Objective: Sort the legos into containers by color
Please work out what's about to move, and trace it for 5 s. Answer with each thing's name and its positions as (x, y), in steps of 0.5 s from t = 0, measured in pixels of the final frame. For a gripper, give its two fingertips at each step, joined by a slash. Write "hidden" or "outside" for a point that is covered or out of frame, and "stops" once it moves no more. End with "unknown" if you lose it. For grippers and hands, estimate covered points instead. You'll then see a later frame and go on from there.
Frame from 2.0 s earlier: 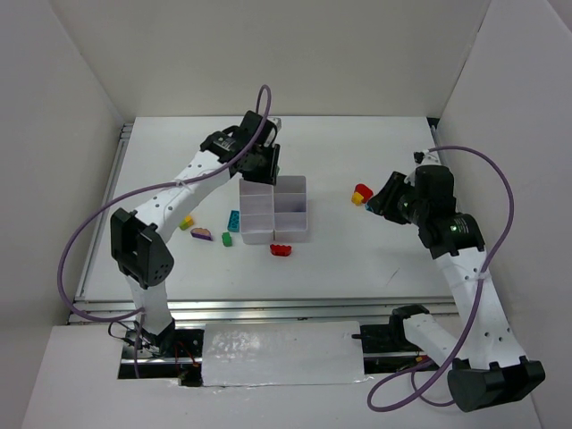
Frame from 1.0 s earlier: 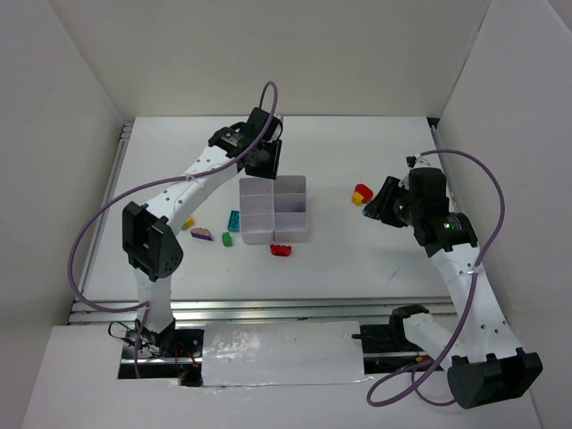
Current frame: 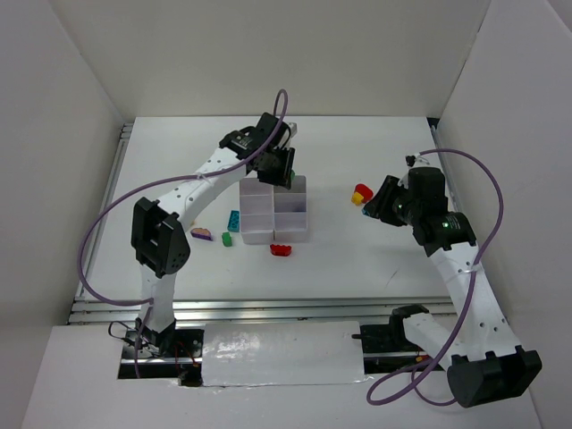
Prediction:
green lego brick: (291, 173) (292, 172) (292, 172) (293, 173) (293, 175) (291, 172) (289, 168) (288, 170) (294, 194) (301, 221) (301, 217)
robot's left gripper: (280, 184)/(289, 186) (280, 182)/(290, 184) (280, 182)/(290, 184) (280, 182)/(290, 184) (282, 186)/(292, 188) (278, 181)/(288, 184) (275, 177)/(285, 180) (274, 179)/(284, 182) (274, 196)/(284, 199) (288, 226)/(296, 232) (288, 224)/(296, 229)
robot's right gripper: (366, 207)/(377, 210) (366, 208)/(377, 211) (366, 208)/(377, 211) (366, 208)/(376, 211) (366, 208)/(376, 211) (364, 209)/(375, 212) (359, 203)/(369, 207) (357, 203)/(367, 206) stops

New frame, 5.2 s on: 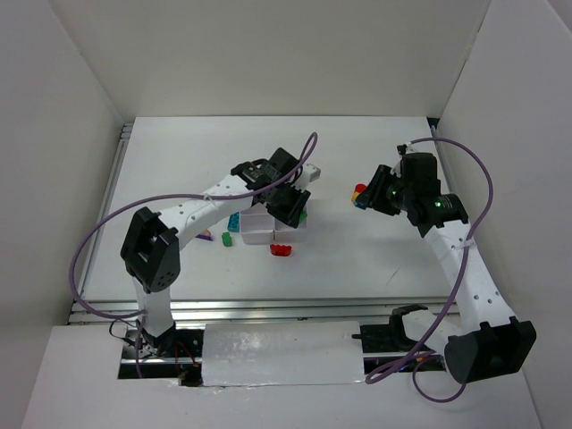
green lego brick: (301, 215) (299, 212) (296, 214) (288, 224) stops
small teal lego brick: (360, 205) (359, 205) (358, 206) (357, 206) (324, 210) (272, 217) (266, 219) (260, 221) (257, 224) (257, 229) (257, 230)
robot's left gripper: (289, 220)/(297, 225) (286, 215)/(294, 221) (283, 218)/(291, 223) (279, 218)/(291, 226) (262, 201)/(284, 210) (160, 195)/(190, 181) (165, 203)/(196, 192) (171, 200)/(202, 190) (180, 204)/(210, 196) (198, 211)/(221, 207) (215, 214)/(230, 211)
robot's right gripper: (358, 199)/(368, 202) (356, 200)/(366, 204) (356, 200)/(366, 204) (355, 200)/(365, 204) (341, 204)/(351, 207) (268, 213)/(279, 214) (250, 213)/(261, 213) (250, 214)/(261, 214) (248, 219)/(266, 218) (262, 211)/(284, 211) (280, 195)/(304, 196)

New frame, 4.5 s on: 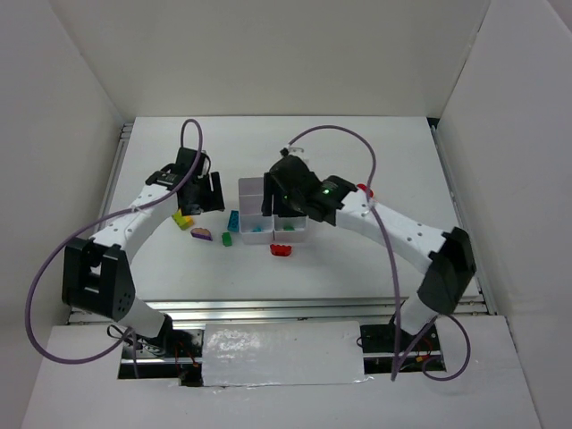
long teal lego brick: (234, 221) (234, 221) (234, 221) (231, 221) (228, 222) (228, 220) (228, 220) (225, 219) (221, 217) (241, 193) (265, 199)
robot's left gripper: (200, 212)/(222, 208) (216, 213)/(230, 211) (221, 216)/(229, 214) (225, 219)/(231, 218) (218, 223)/(220, 222) (210, 211)/(222, 209) (219, 210)/(230, 207) (221, 219)/(231, 217) (219, 219)/(226, 218) (235, 189)/(242, 189) (264, 193)/(269, 198)
robot's right gripper: (264, 208)/(286, 208) (281, 195)/(305, 196) (289, 192)/(312, 193) (290, 193)/(313, 194) (291, 193)/(314, 194) (290, 194)/(313, 195) (290, 194)/(313, 195) (292, 192)/(315, 193) (292, 192)/(315, 193) (294, 187)/(316, 189) (311, 179)/(333, 182)

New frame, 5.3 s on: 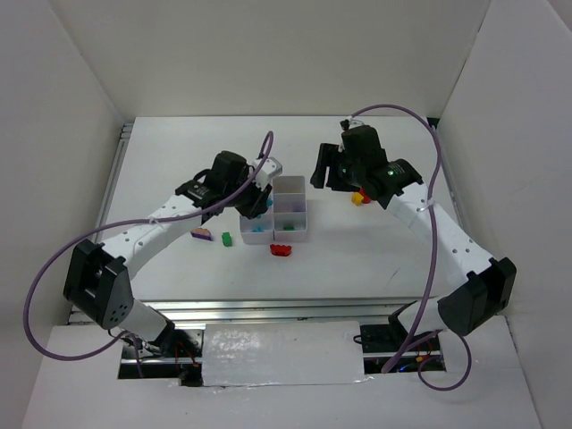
long teal lego brick: (265, 205) (261, 214) (261, 223) stops
lime green lego brick: hidden hidden hidden hidden (180, 220) (180, 220) (180, 217) (191, 193) (266, 124) (281, 130) (288, 134)
long yellow lego brick: hidden hidden hidden hidden (185, 215) (185, 215) (186, 213) (196, 191) (274, 123) (289, 127) (297, 131)
robot's left gripper: (261, 203)/(266, 209) (257, 213)/(262, 218) (251, 212)/(262, 221) (233, 194)/(254, 205) (174, 187)/(203, 180) (167, 212)/(191, 201) (173, 224)/(185, 217) (181, 191)/(194, 184) (265, 124)/(280, 121) (286, 131)/(299, 129) (289, 137)/(302, 134)
robot's right gripper: (313, 180)/(335, 182) (315, 183)/(337, 185) (315, 183)/(338, 185) (315, 187)/(337, 189) (311, 190)/(340, 194) (309, 192)/(338, 195) (306, 191)/(335, 192) (302, 178)/(330, 183) (287, 161)/(310, 168) (294, 149)/(314, 153) (292, 144)/(307, 147)

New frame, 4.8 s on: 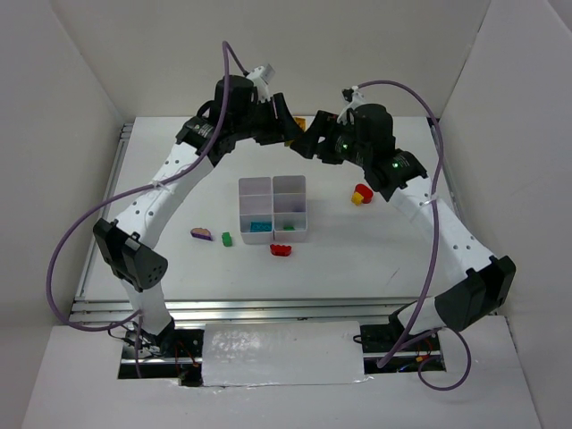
lime green lego brick: (290, 133) (288, 134) (288, 135) hidden hidden hidden hidden (303, 134) (301, 136) (300, 138) (301, 154)
long yellow lego brick: (299, 131) (296, 132) (296, 132) (297, 130) (301, 128) (303, 128) (310, 127) (312, 129) (310, 132) (309, 134) (309, 151)
robot's left gripper: (289, 134)/(303, 132) (288, 136)/(301, 133) (289, 137)/(302, 134) (290, 137)/(303, 133) (295, 135)/(307, 131) (290, 137)/(313, 132) (281, 126)/(299, 126) (299, 133)/(298, 136) (299, 134)/(298, 137) (302, 137)/(302, 139) (301, 152)/(301, 155)
robot's right gripper: (292, 145)/(311, 149) (290, 143)/(304, 146) (285, 148)/(295, 149) (283, 146)/(303, 149) (288, 139)/(300, 140) (290, 140)/(300, 141) (316, 136)/(323, 138) (305, 148)/(306, 145) (299, 147)/(301, 146) (295, 153)/(300, 147) (305, 152)/(309, 146)

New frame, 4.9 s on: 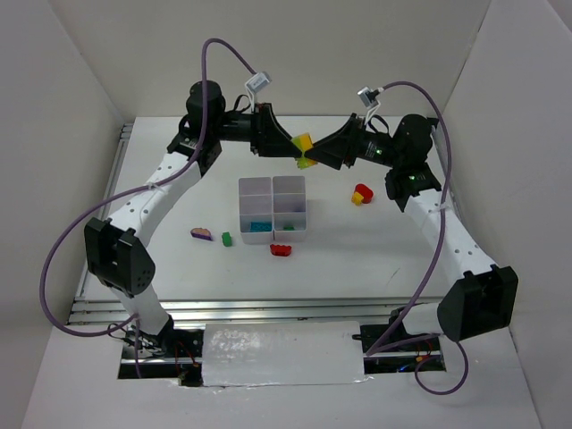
lime green lego brick: (300, 153) (301, 159) (299, 160) (296, 162) (293, 176) (284, 191) (286, 197) (285, 198) (285, 199) (288, 205) (291, 212)
long yellow lego brick: (308, 149) (310, 156) (316, 157) (326, 157) (342, 159) (349, 165) (349, 168) stops
robot's left gripper: (302, 150)/(302, 153) (303, 156)/(303, 159) (303, 155)/(303, 159) (296, 158)/(299, 161) (282, 183)/(292, 186) (276, 184)/(287, 186) (280, 190)/(291, 193) (281, 191)/(292, 194) (281, 192)/(292, 195) (287, 199)/(297, 203) (286, 205)/(297, 209)
robot's right gripper: (305, 152)/(310, 146) (306, 150)/(308, 145) (307, 149)/(309, 145) (326, 149)/(330, 148) (344, 150)/(351, 153) (348, 158)/(356, 160) (349, 160)/(356, 163) stops

